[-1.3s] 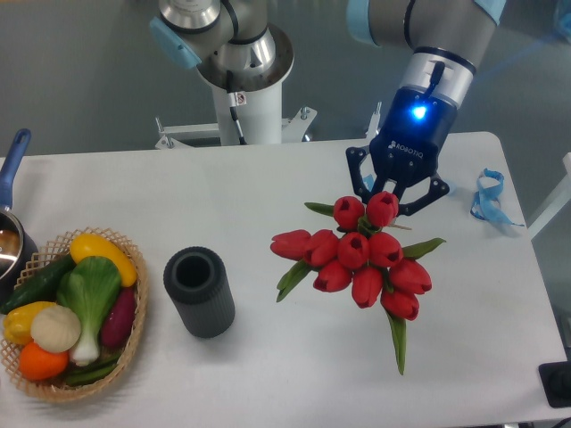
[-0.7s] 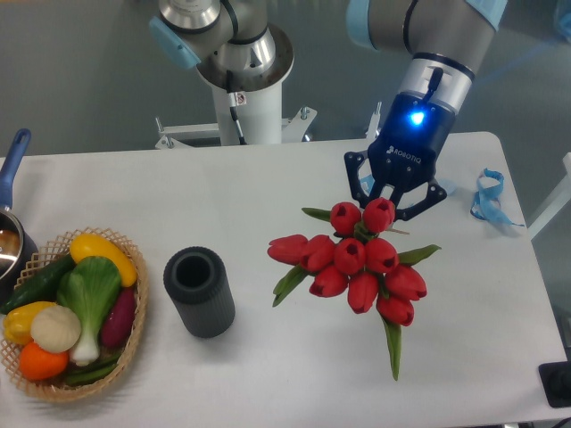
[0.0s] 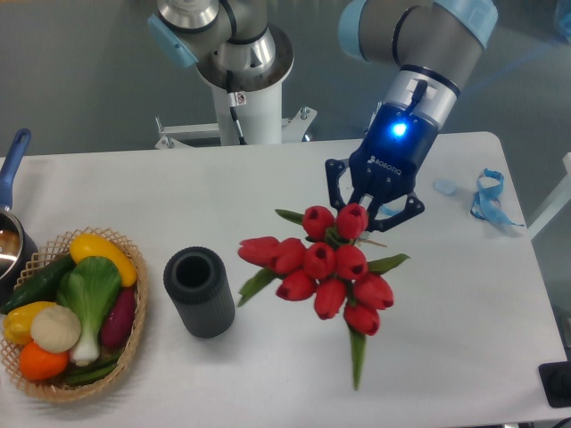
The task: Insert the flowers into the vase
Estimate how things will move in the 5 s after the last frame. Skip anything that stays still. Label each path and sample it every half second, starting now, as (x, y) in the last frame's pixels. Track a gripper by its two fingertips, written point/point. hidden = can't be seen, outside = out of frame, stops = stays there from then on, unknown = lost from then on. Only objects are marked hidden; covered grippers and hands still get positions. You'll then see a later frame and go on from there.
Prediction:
red tulip bouquet: (326, 268) (239, 247) (175, 233) (138, 227) (101, 221) (115, 238) (132, 256) (141, 265) (151, 276) (162, 284) (171, 274)
gripper: (341, 253)/(338, 251) (296, 239)/(293, 237) (190, 239)/(187, 236) (142, 239)/(140, 236) (144, 235)/(143, 232) (160, 248)/(158, 245) (166, 261)/(164, 258) (176, 273)/(173, 268) (176, 274)/(172, 267) (196, 287)/(177, 254) (216, 287)/(184, 240)

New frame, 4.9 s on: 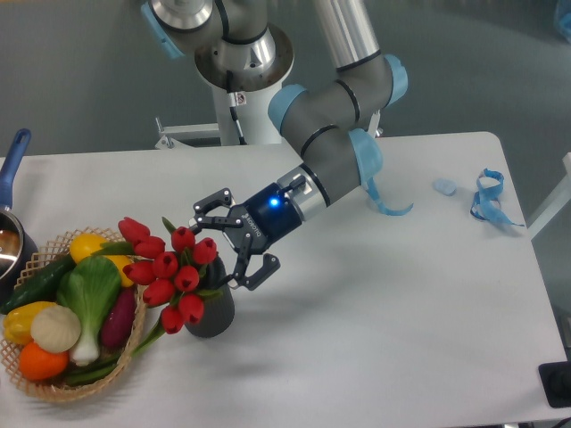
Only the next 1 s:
gripper: (210, 288)/(180, 241) (275, 274)/(238, 236) (404, 227)/(353, 206)

